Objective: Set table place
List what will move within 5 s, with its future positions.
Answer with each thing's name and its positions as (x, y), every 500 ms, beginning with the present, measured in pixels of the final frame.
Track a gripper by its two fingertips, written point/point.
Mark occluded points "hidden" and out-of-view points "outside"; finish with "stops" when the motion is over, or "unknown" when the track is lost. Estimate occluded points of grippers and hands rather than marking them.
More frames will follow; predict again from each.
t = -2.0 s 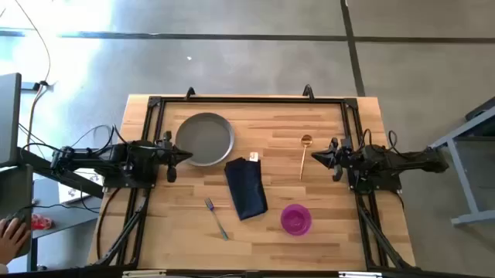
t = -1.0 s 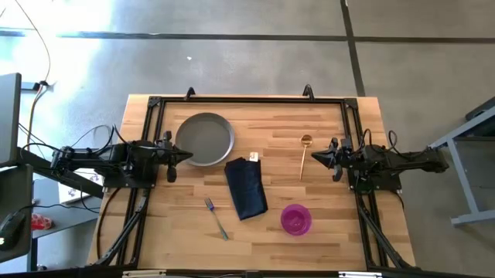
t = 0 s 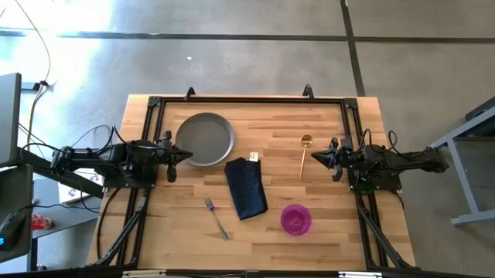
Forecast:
purple plastic bowl: (296, 219) (296, 219) (296, 219) (296, 219) (296, 219) (296, 219) (296, 219) (295, 218) (292, 211) (288, 205) (280, 175)
robot's left gripper: (193, 155)/(193, 155) (194, 154)/(194, 154) (190, 139)/(190, 139) (191, 141)/(191, 141) (191, 139)/(191, 139) (195, 136)/(195, 136) (214, 135)/(214, 136) (224, 136)/(224, 140) (224, 136)/(225, 141) (221, 147)/(221, 152) (232, 165)/(230, 168)
robot's right gripper: (311, 154)/(311, 154) (311, 154)/(311, 154) (315, 141)/(315, 141) (319, 133)/(319, 133) (314, 132)/(314, 132) (314, 152)/(314, 152) (307, 195)/(308, 193) (298, 211)/(304, 205) (299, 210)/(302, 205) (294, 192)/(294, 192) (289, 158)/(289, 158)

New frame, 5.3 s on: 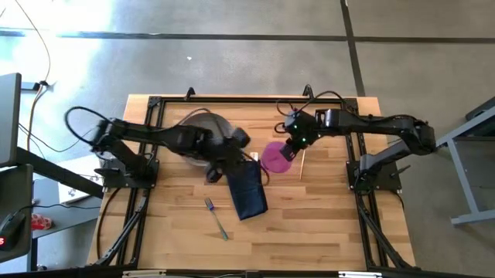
purple plastic bowl: (276, 158) (277, 154) (273, 155) (270, 155) (267, 155) (265, 155) (265, 151) (260, 151) (234, 141) (209, 131) hidden
robot's left gripper: (245, 157)/(242, 160) (259, 161)/(255, 164) (259, 163)/(255, 165) (260, 160)/(252, 164) (254, 159)/(247, 163) (251, 161)/(251, 162) (252, 161)/(252, 161) (246, 161)/(246, 161) (235, 159)/(235, 159) (203, 141)/(203, 141) (204, 147)/(204, 147)
robot's right gripper: (285, 148)/(285, 148) (284, 145)/(284, 145) (279, 145)/(279, 145) (271, 146)/(271, 146) (269, 146)/(269, 146) (269, 145)/(269, 145) (273, 140)/(276, 134) (287, 134)/(291, 127) (320, 120)/(327, 114) (325, 121)/(332, 116) (302, 132)/(308, 128)

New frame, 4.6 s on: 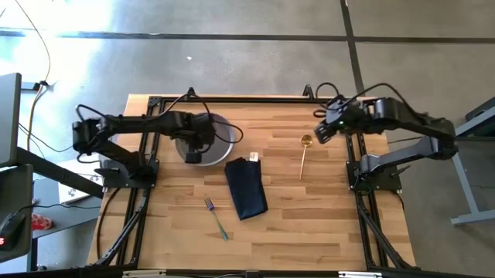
folded navy napkin: (247, 188) (247, 188) (247, 188) (247, 188) (247, 188) (247, 188) (247, 188) (272, 210) (295, 234) (302, 242) (302, 242)
robot's left gripper: (202, 144)/(202, 144) (203, 147)/(203, 147) (202, 149)/(202, 150) (205, 144)/(204, 152) (191, 118)/(192, 128) (171, 108)/(174, 119) (170, 110)/(173, 121) (170, 110)/(173, 121) (172, 115)/(174, 126) (175, 120)/(175, 131) (175, 121)/(175, 132)
robot's right gripper: (319, 123)/(326, 119) (302, 133)/(308, 129) (300, 133)/(306, 128) (299, 134)/(304, 130) (261, 160)/(261, 160) (241, 185)/(241, 185) (245, 191)/(245, 191) (270, 215)/(270, 215) (291, 238)/(291, 238) (316, 241)/(316, 241) (294, 240)/(294, 240)

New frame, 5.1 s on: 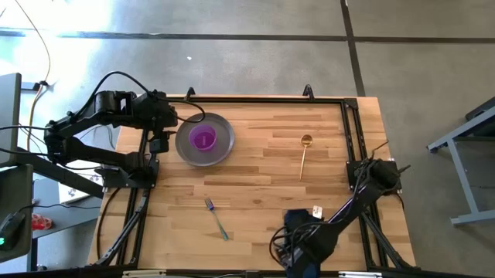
folded navy napkin: (302, 242) (302, 242) (328, 215) (331, 214) (333, 214) (329, 217) stops
robot's left gripper: (175, 121)/(176, 132) (175, 121)/(176, 132) (175, 121)/(176, 132) (175, 121)/(176, 132) (175, 121)/(176, 132) (175, 121)/(176, 132) (172, 115)/(174, 126) (186, 113)/(186, 115) (186, 101)/(186, 101) (188, 109)/(188, 109) (184, 118)/(184, 118)
robot's right gripper: (292, 242)/(292, 242) (295, 237)/(295, 237) (320, 211)/(320, 211) (318, 215)/(318, 215) (327, 218)/(327, 218) (317, 226)/(317, 226) (305, 215)/(305, 215) (282, 178)/(282, 178) (266, 131)/(266, 131) (263, 121)/(263, 121) (273, 112)/(273, 112)

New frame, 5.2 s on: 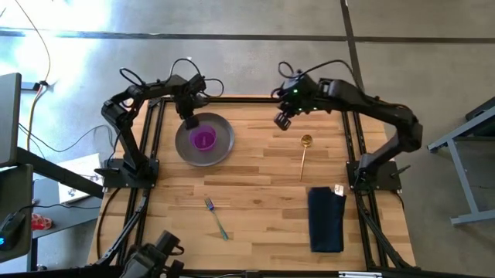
purple plastic bowl: (203, 138) (213, 149) (224, 160) (226, 164) (228, 167) (229, 167) (241, 161) (249, 157) stops
round gray plate: (205, 139) (215, 152) (226, 164) (229, 168) (231, 171) (231, 171) (243, 165) (252, 161) stops
robot's left gripper: (185, 118)/(185, 118) (189, 125)/(189, 125) (212, 139)/(212, 139) (212, 128)/(212, 128) (188, 111)/(188, 111) (184, 113)/(184, 113) (184, 113)/(184, 113) (184, 113)/(184, 113) (200, 151)/(200, 151) (209, 189)/(209, 189) (204, 202)/(204, 204)
robot's right gripper: (278, 107)/(278, 107) (284, 104)/(284, 104) (284, 104)/(284, 104) (277, 131)/(277, 131) (256, 159)/(256, 159) (254, 164)/(254, 164) (265, 156)/(265, 156) (272, 150)/(272, 150) (279, 125)/(279, 125) (284, 118)/(284, 118) (284, 118)/(284, 118)

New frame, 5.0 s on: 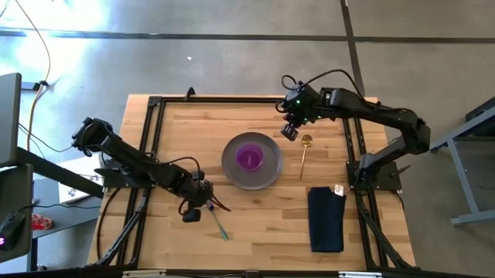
iridescent metal fork: (217, 219) (217, 219) (217, 219) (217, 219) (217, 219) (217, 219) (217, 220) (216, 196) (212, 162) (202, 158) (208, 168)
robot's left gripper: (204, 202)/(204, 204) (203, 193)/(203, 203) (208, 191)/(208, 201) (209, 192)/(208, 202) (209, 195)/(208, 205) (209, 197)/(208, 207) (209, 201)/(209, 202) (200, 199)/(200, 199) (200, 145)/(200, 145) (200, 144)/(200, 144) (207, 147)/(207, 147)

